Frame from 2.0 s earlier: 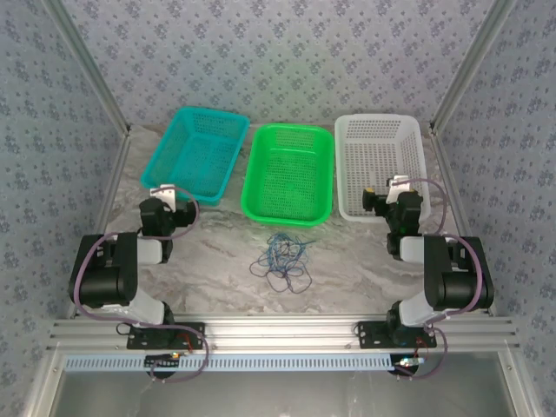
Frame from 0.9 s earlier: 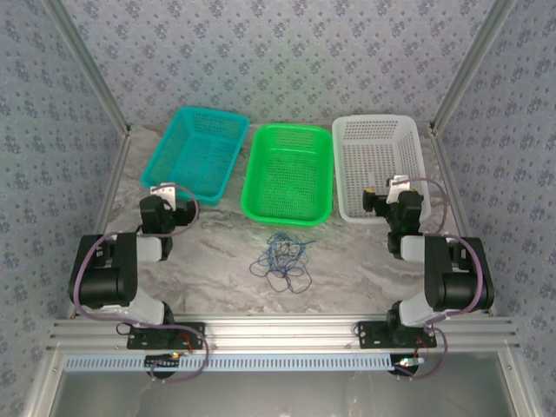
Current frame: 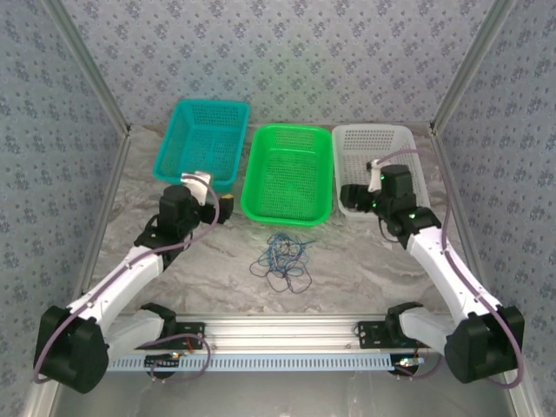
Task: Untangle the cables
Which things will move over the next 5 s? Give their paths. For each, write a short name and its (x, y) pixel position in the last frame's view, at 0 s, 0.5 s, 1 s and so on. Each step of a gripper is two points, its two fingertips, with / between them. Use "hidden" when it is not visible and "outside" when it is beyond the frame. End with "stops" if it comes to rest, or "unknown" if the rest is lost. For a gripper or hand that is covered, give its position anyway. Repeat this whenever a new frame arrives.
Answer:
robot's left gripper: (197, 188)/(227, 196) (222, 220)/(249, 231) (227, 228)/(253, 240) (229, 233)/(254, 246) (253, 236)/(276, 253) (271, 238)/(290, 256) (275, 225)/(296, 244) (270, 225)/(289, 231) (287, 224)/(292, 226) (283, 213)/(283, 213) (279, 197)/(280, 197)
robot's right gripper: (345, 190)/(367, 190) (305, 254)/(324, 251) (302, 259)/(310, 258) (307, 257)/(307, 257) (309, 241)/(310, 241) (308, 234)/(308, 234) (308, 227)/(309, 227) (305, 226)/(305, 226) (304, 226)/(304, 226) (307, 230)/(330, 229) (311, 257)/(337, 247)

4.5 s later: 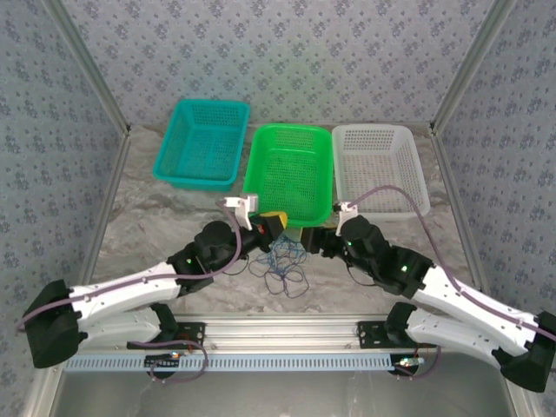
light blue cable: (282, 251) (281, 251) (281, 251) (280, 249) (283, 235) (297, 207) (311, 177) (325, 160) (327, 155) (363, 137) (379, 115)
robot's left gripper: (285, 215)/(285, 215) (279, 197)/(279, 198) (283, 185)/(284, 185) (287, 179)/(287, 179) (283, 170)/(283, 170) (254, 162)/(279, 173) (245, 181)/(273, 193) (261, 197)/(288, 211) (299, 209)/(319, 225) (299, 212)/(319, 224) (271, 217)/(293, 228)
robot's right gripper: (304, 230)/(325, 229) (313, 256)/(339, 247) (288, 255)/(313, 240) (279, 237)/(302, 223) (287, 209)/(288, 208) (306, 178)/(306, 178) (324, 145)/(324, 145) (334, 119)/(335, 118) (335, 111)/(336, 111) (381, 85)/(382, 85) (396, 86)/(397, 86)

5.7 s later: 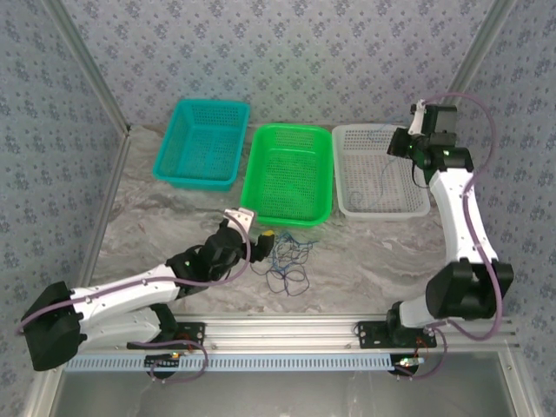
light blue cable: (374, 170) (374, 184) stops
thin black cable: (289, 251) (289, 251) (289, 251) (289, 251) (289, 251) (294, 248) (306, 240) (310, 227) (309, 223) (308, 221) (313, 196)
dark blue cable: (286, 266) (286, 266) (286, 266) (286, 266) (286, 266) (288, 265) (294, 267) stops
white cable: (288, 259) (288, 259) (288, 259) (288, 259) (288, 259) (289, 259) (299, 262) (309, 270) stops
robot's left gripper: (244, 222)/(270, 232) (238, 227)/(265, 236) (235, 229)/(263, 236) (233, 228)/(262, 235) (234, 228)/(262, 235) (236, 228)/(264, 235) (257, 231)/(282, 242) (279, 226)/(304, 240) (291, 225)/(313, 240) (306, 216)/(327, 230) (304, 229)/(321, 239)
robot's right gripper: (396, 139)/(397, 139) (378, 162)/(400, 168) (326, 201)/(345, 201) (302, 249)/(317, 249) (306, 246)/(309, 246) (318, 239)/(319, 239) (325, 226)/(326, 226) (318, 212)/(319, 212) (317, 209)/(318, 208) (306, 205)/(307, 204) (324, 177)/(324, 177)

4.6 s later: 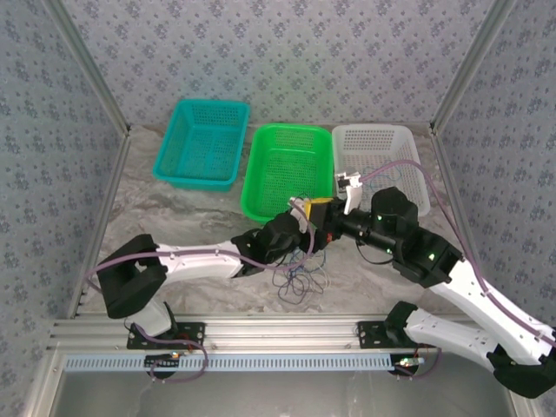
thin black cable: (308, 221) (314, 189) (314, 176) (310, 176) (306, 175) (301, 175) (297, 175) (294, 175) (296, 174) (301, 173) (310, 166)
robot's left gripper: (310, 215)/(329, 227) (303, 231)/(320, 242) (290, 237)/(309, 246) (260, 227)/(286, 235) (242, 223)/(267, 226) (263, 229)/(281, 233) (269, 231)/(284, 233) (275, 225)/(284, 226) (279, 224)/(287, 225) (283, 225)/(284, 225) (261, 238)/(261, 238)
robot's right gripper: (306, 205)/(306, 205) (326, 173)/(326, 173) (331, 155)/(332, 154) (331, 150)/(331, 150) (322, 148)/(323, 148) (312, 146)/(312, 145) (311, 144)/(312, 144) (310, 144)/(310, 143) (309, 143)/(309, 143) (317, 138)/(317, 138) (356, 113)/(357, 113)

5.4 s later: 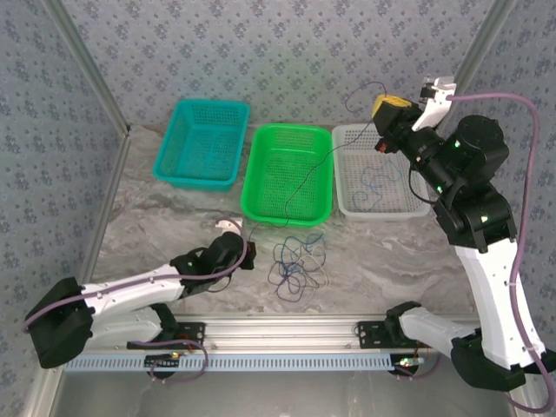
thin black cable: (320, 159) (309, 168) (299, 178) (288, 187) stops
white cable: (311, 270) (311, 270) (311, 270) (311, 270) (311, 270) (311, 270) (311, 270) (312, 270) (310, 266) (308, 260) (306, 258)
robot's left gripper: (252, 245)/(253, 245) (247, 212)/(247, 212) (269, 200)/(270, 200) (253, 199)/(282, 204) (240, 208)/(269, 214) (241, 228)/(268, 232) (247, 231)/(274, 235) (248, 231)/(275, 235) (249, 228)/(276, 232) (289, 229)/(307, 242) (303, 234)/(312, 242)
robot's right gripper: (379, 99)/(380, 99) (351, 99)/(351, 99) (323, 130)/(324, 130) (306, 135)/(326, 139) (322, 172)/(340, 171) (325, 251)/(337, 252) (322, 252)/(335, 251) (322, 248)/(329, 247) (323, 241)/(324, 241) (314, 233)/(315, 232) (315, 233)/(316, 233)

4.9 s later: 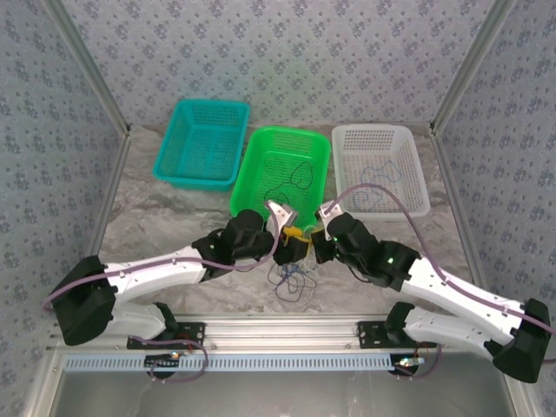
dark blue cable: (293, 269) (292, 269) (292, 269) (293, 264) (294, 259) (296, 260) (296, 261) (296, 263) (296, 263) (296, 260) (295, 257)
white cable: (306, 258) (304, 257) (303, 255) (304, 241) (305, 236) (307, 241) (309, 247) (311, 253) (310, 252) (311, 238) (311, 228)
robot's left gripper: (301, 234)/(311, 243) (306, 234)/(311, 239) (305, 232)/(306, 232) (306, 211)/(306, 211) (308, 214)/(309, 215) (297, 204)/(297, 204) (287, 193)/(287, 193) (280, 194)/(281, 195) (277, 193)/(277, 193) (229, 177)/(229, 177) (221, 190)/(254, 206)
robot's right gripper: (314, 233)/(314, 233) (314, 235)/(314, 234) (315, 234)/(315, 234) (308, 235)/(329, 227) (299, 238)/(323, 230) (310, 254)/(315, 253) (313, 260)/(331, 257) (309, 244)/(329, 236) (291, 249)/(298, 245) (304, 215)/(305, 215) (296, 195)/(296, 195)

